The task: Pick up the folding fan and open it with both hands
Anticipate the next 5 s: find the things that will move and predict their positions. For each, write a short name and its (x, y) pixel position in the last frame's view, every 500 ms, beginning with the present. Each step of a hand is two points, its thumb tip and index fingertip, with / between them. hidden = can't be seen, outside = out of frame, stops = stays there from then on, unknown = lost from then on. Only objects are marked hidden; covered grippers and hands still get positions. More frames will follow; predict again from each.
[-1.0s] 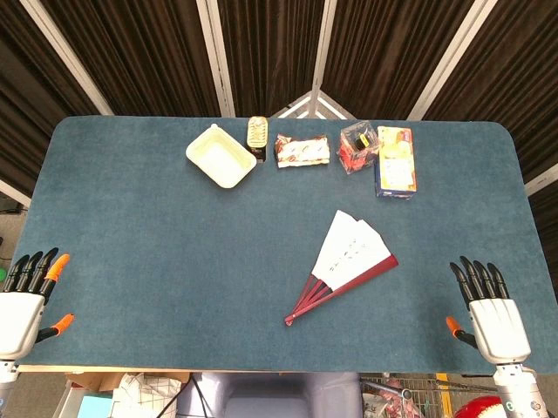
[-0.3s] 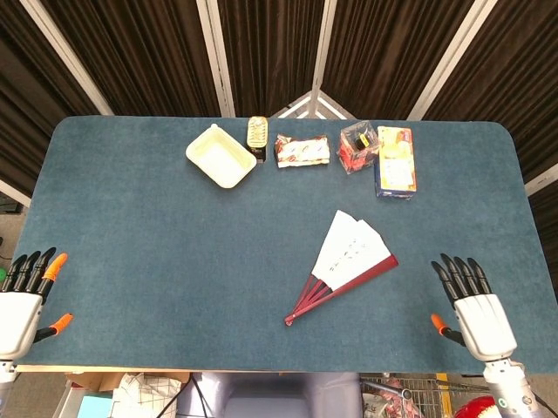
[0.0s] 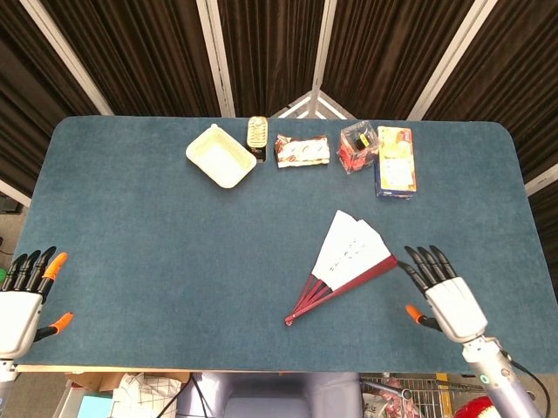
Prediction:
white folding fan with dark red ribs: (346, 262) (346, 262) (346, 262) (346, 262) (346, 262) (347, 267) (339, 263) (309, 241) (285, 220) (267, 221) (248, 218)
left robot hand: (72, 313)/(66, 253) (70, 313)/(62, 253) (66, 312)/(57, 252) (62, 312)/(51, 250) (62, 312)/(51, 250) (64, 312)/(52, 251) (64, 311)/(52, 249) (63, 308)/(48, 245) (64, 278)/(49, 215) (102, 228)/(98, 171) (152, 212)/(158, 167)
right robot hand: (407, 306)/(398, 262) (365, 304)/(353, 277) (341, 308)/(333, 285) (328, 311)/(323, 287) (323, 309)/(316, 289) (319, 308)/(316, 294) (310, 294)/(309, 281) (298, 243)/(300, 235) (282, 221)/(284, 214) (263, 221)/(265, 214) (247, 219)/(250, 212)

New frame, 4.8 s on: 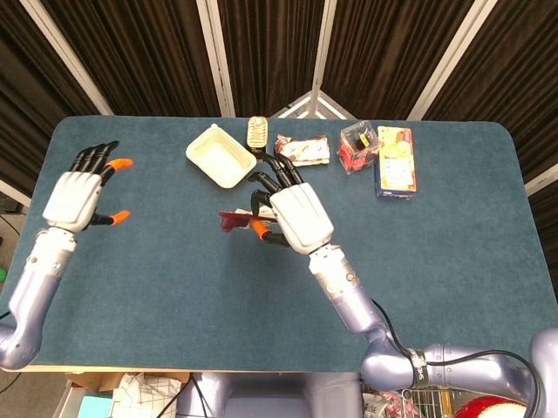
white folding fan with dark red ribs: (255, 219) (240, 217) (239, 218) (240, 220) (246, 223) (259, 217) (278, 205) (292, 199) (302, 204) (314, 214) (329, 232)
left robot hand: (129, 212)/(133, 162) (179, 212)/(187, 173) (210, 227)/(218, 198) (231, 233)/(236, 212) (230, 229)/(232, 216) (209, 218)/(209, 209) (184, 209)/(184, 201) (179, 208)/(178, 200) (187, 215)/(186, 206) (190, 225)/(191, 216) (189, 233)/(182, 234)
right robot hand: (253, 220)/(255, 214) (241, 217)/(243, 210) (241, 219)/(243, 212) (242, 222)/(244, 215) (249, 223)/(251, 216) (276, 215)/(279, 208) (310, 209)/(312, 202) (331, 213)/(331, 204) (344, 220)/(343, 210) (360, 229)/(359, 219) (368, 250)/(364, 239)

